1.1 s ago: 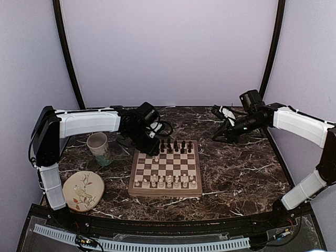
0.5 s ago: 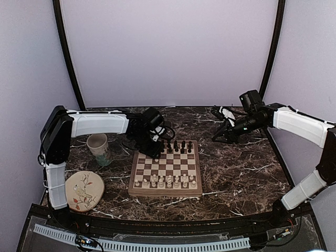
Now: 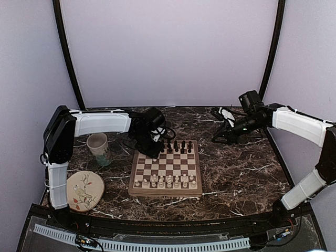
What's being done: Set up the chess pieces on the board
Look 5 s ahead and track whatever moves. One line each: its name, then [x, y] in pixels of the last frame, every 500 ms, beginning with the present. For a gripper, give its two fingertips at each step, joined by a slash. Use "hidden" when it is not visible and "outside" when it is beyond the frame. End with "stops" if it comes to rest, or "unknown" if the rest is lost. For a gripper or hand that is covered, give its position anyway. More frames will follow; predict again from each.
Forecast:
white pawn: [154, 159] [145, 164] [145, 175] [146, 178] stops
white pawn: hidden [157, 155] [157, 155] [157, 155] [157, 155] [157, 155] [157, 155] [157, 155] hidden hidden [149, 162]
robot's left gripper: [154, 156]/[157, 157] [145, 161]/[147, 162] [145, 172]/[147, 173] [146, 175]/[148, 176] [147, 174]/[148, 176] [147, 174]/[150, 176] [150, 160]/[155, 163] [157, 151]/[162, 155] [156, 151]/[161, 154] [158, 154]/[161, 155] [151, 157]/[153, 158]
robot's right gripper: [213, 140]/[214, 136] [212, 141]/[214, 136] [212, 143]/[214, 138] [212, 144]/[213, 139] [212, 145]/[213, 141] stops

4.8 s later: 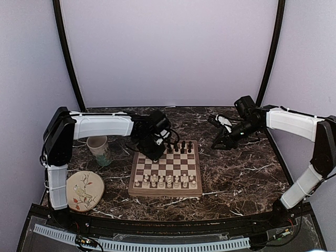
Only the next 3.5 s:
white pawn: [155, 160] [137, 167] [138, 175] [139, 176] stops
robot's left gripper: [156, 157]/[158, 158] [141, 163]/[143, 165] [139, 171]/[141, 172] [140, 172]/[142, 174] [139, 173]/[142, 176] [139, 173]/[142, 176] [137, 162]/[141, 165] [111, 108]/[122, 113]
robot's right gripper: [212, 147]/[214, 143] [212, 148]/[214, 143] [213, 148]/[214, 143] [213, 148]/[214, 143] [213, 148]/[214, 143] [213, 148]/[214, 143] [213, 141]/[215, 137] [237, 96]/[253, 85]

